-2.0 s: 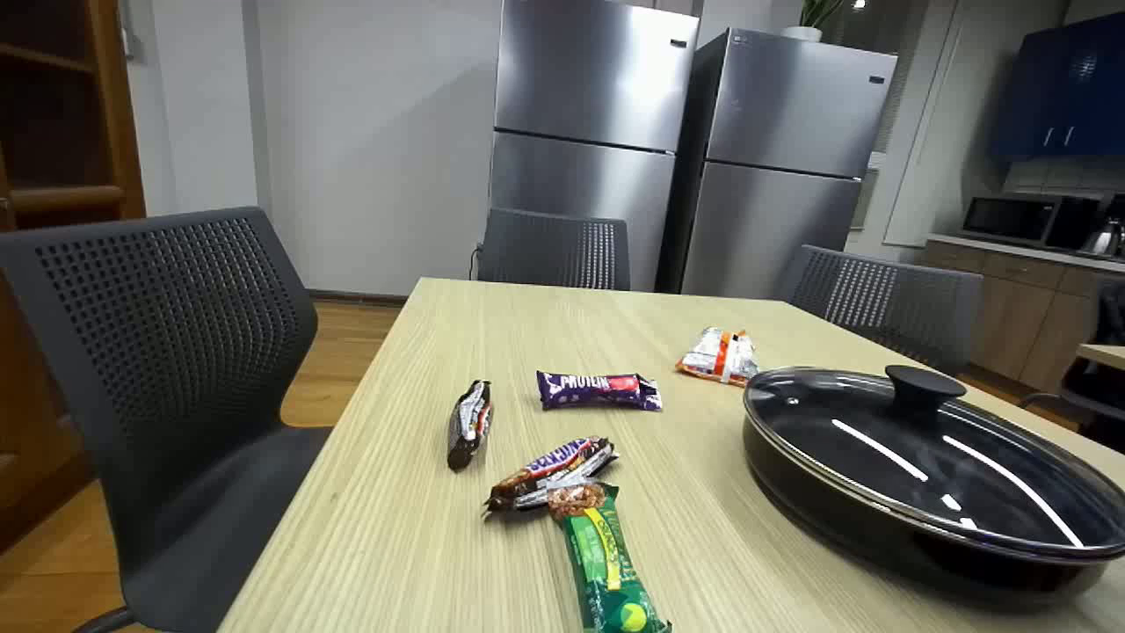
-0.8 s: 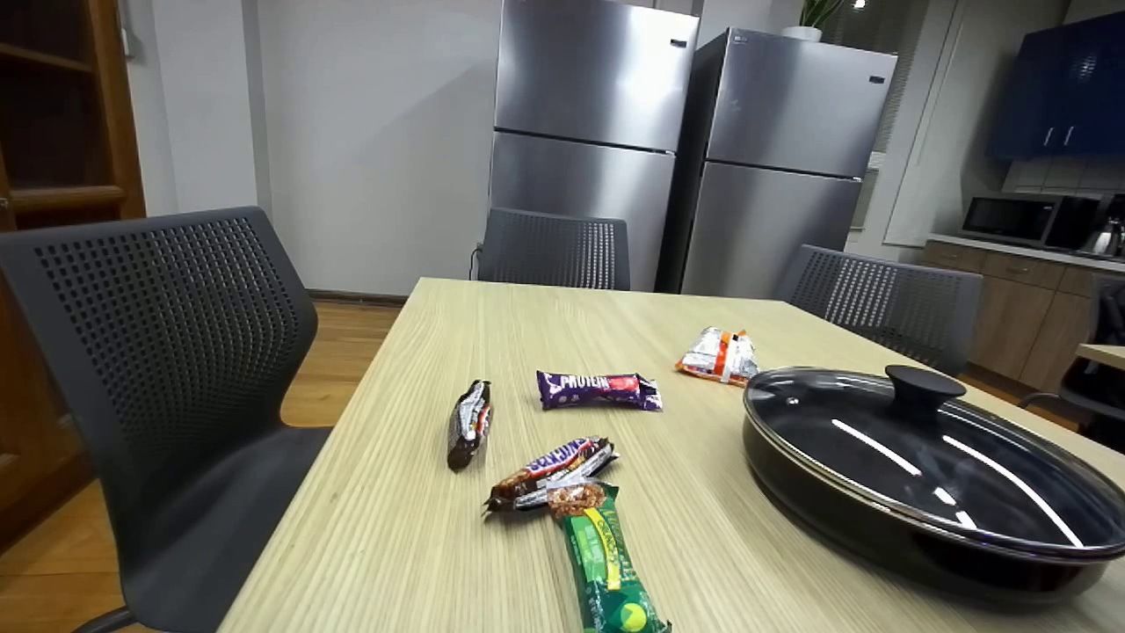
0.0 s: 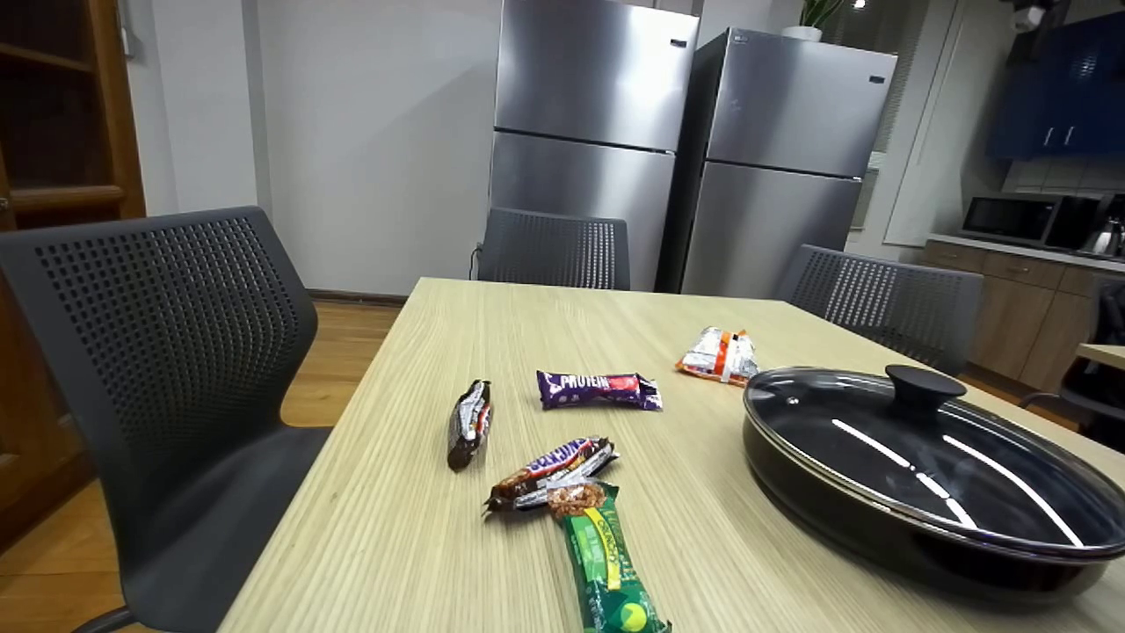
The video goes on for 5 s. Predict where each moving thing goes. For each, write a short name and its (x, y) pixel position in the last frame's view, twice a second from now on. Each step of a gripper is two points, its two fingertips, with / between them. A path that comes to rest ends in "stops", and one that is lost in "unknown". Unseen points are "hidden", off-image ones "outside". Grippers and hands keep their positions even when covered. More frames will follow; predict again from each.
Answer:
gripper: (1118, 82)/(1026, 69) (1065, 150)/(975, 143) (1046, 202)/(957, 197) (1038, 232)/(949, 231) (1038, 234)/(949, 233) (1020, 248)/(933, 245) (994, 290)/(913, 288) (958, 330)/(880, 331) (945, 365)/(870, 369) (944, 386)/(869, 392) (938, 393)/(875, 398)

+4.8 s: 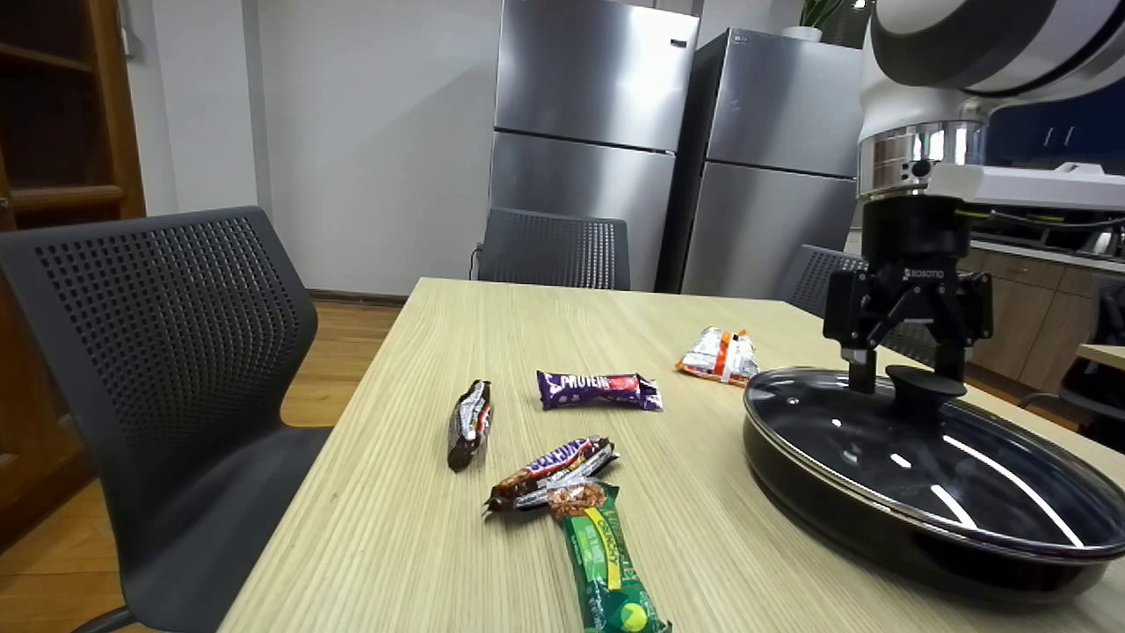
glass lid with black knob: (937, 459) (935, 457) (934, 456) (931, 426) (938, 389) (955, 366) (975, 347) (995, 328) (1003, 342) (1000, 356) (986, 367)
gripper: (943, 388)/(868, 394) (935, 397)/(884, 401) (935, 396)/(884, 400) (932, 370)/(881, 373) (942, 332)/(890, 333) (975, 308)/(921, 308) (1017, 284)/(960, 282) (1033, 288)/(974, 284) (1036, 307)/(977, 300) (1035, 323)/(977, 315) (1011, 339)/(955, 331)

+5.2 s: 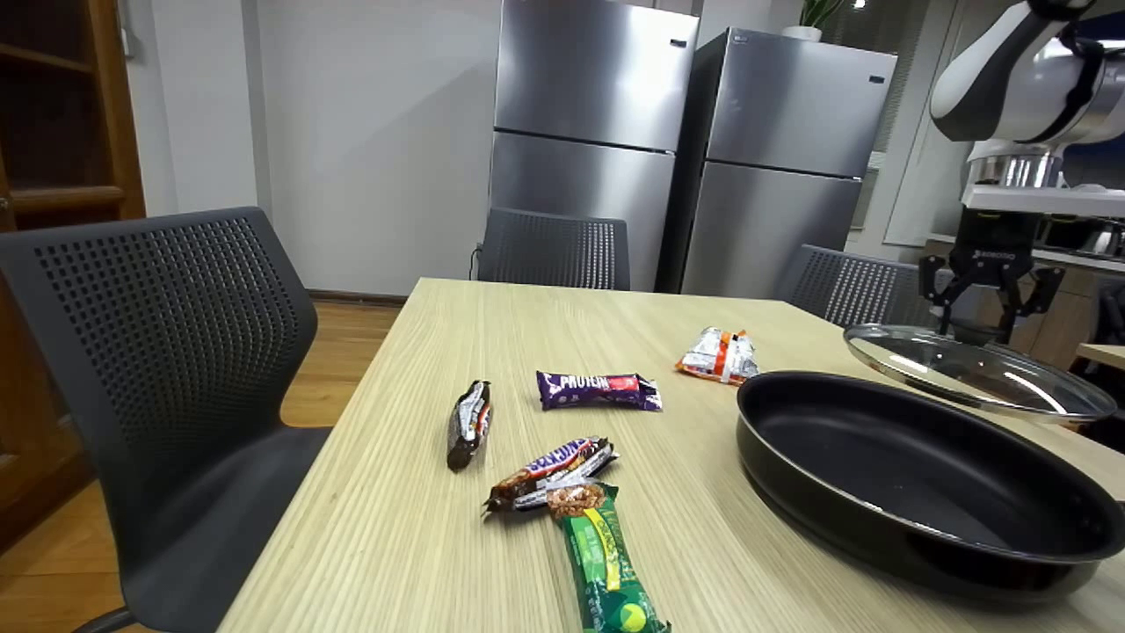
glass lid with black knob: (979, 371) (961, 380) (952, 388) (950, 392) stops
gripper: (1000, 344)/(946, 337) (980, 357)/(928, 350) (970, 367)/(919, 359) (970, 370)/(919, 363) (969, 374)/(919, 367) (977, 358)/(906, 349) (959, 323)/(888, 314) (919, 295)/(853, 287) (879, 285)/(815, 281) (833, 282)/(771, 281) (795, 290)/(732, 292)

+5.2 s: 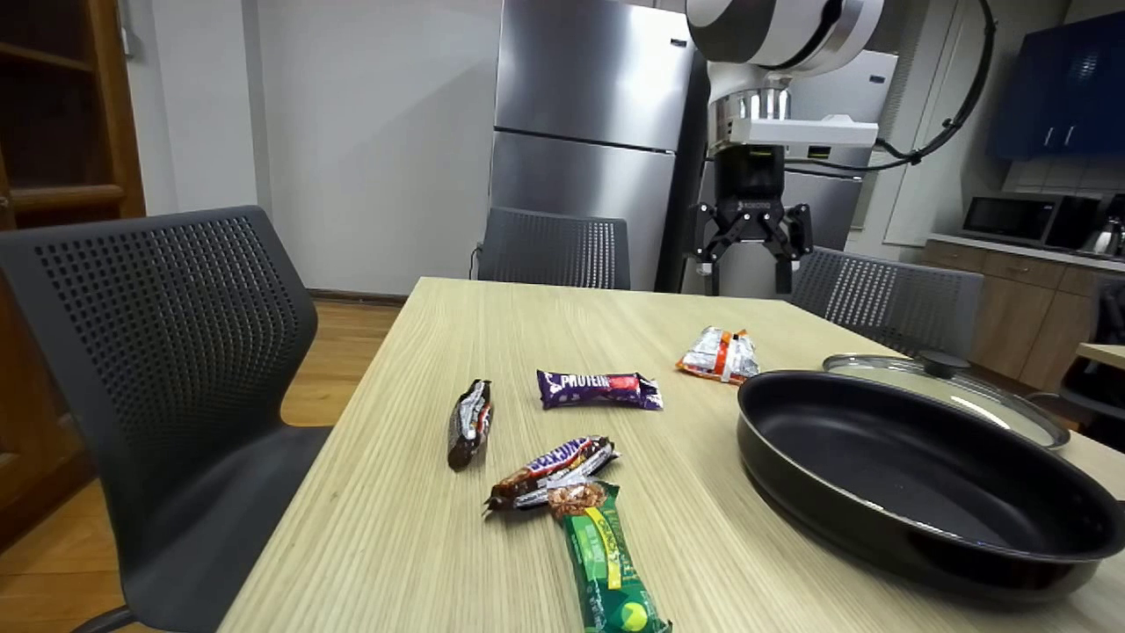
gripper: (780, 295)/(716, 299) (760, 304)/(695, 309) (749, 310)/(683, 314) (676, 322)/(603, 318) (613, 324)/(533, 318) (562, 336)/(478, 331) (528, 368)/(442, 364) (522, 399)/(435, 396) (522, 415)/(434, 413) (501, 425)/(450, 424) (479, 423)/(468, 423)

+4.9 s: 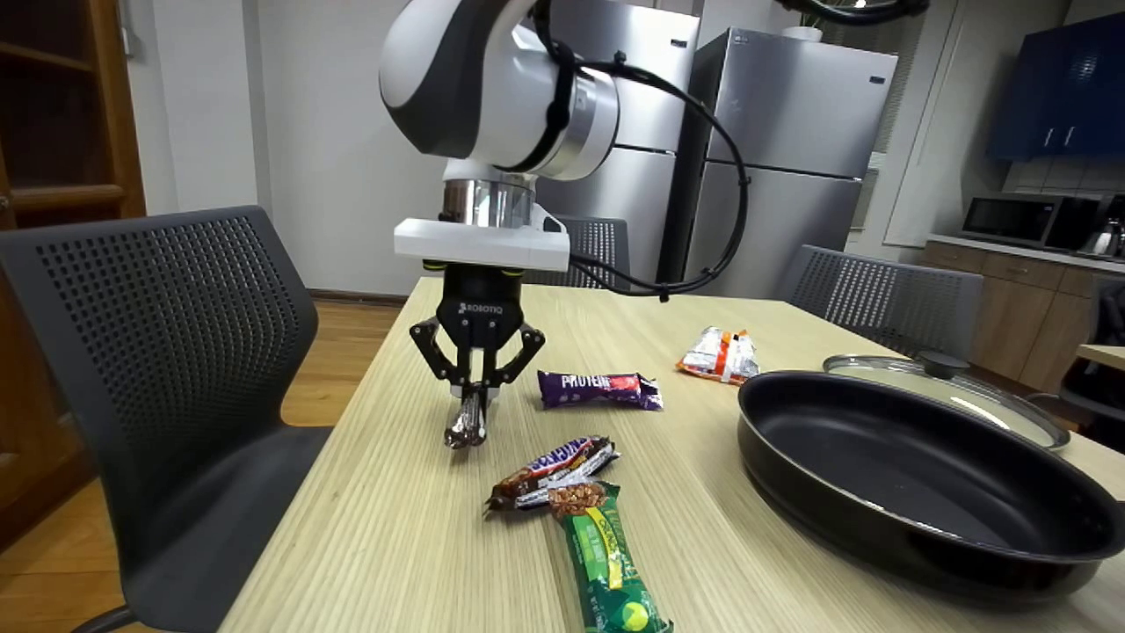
brown wrapped candy bar: (468, 417) (467, 400) (475, 360) (534, 359) (594, 357) (676, 350) (766, 350) (835, 369) (847, 397) (820, 425) (789, 438)
gripper: (480, 423)/(468, 423) (476, 410)/(464, 410) (484, 372)/(473, 371) (533, 353)/(522, 352) (599, 362)/(588, 361) (679, 356)/(667, 354) (765, 356)/(753, 354) (831, 373)/(819, 371) (845, 405)/(832, 403) (810, 430)/(798, 428) (804, 441)/(773, 436)

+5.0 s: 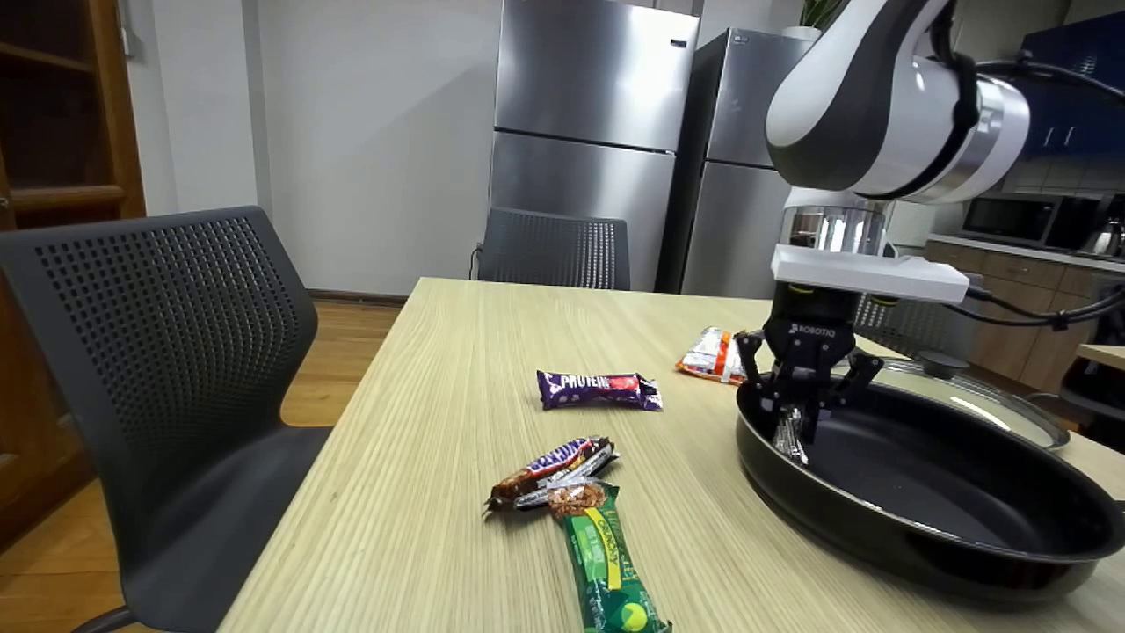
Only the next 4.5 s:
gripper: (804, 441)/(773, 436) (827, 418)/(748, 405) (806, 376)/(722, 362) (751, 351)/(666, 337) (714, 331)/(630, 313) (671, 334)/(593, 311) (632, 353)/(561, 327) (615, 374)/(550, 345) (618, 399)/(556, 368) (625, 402)/(567, 371)

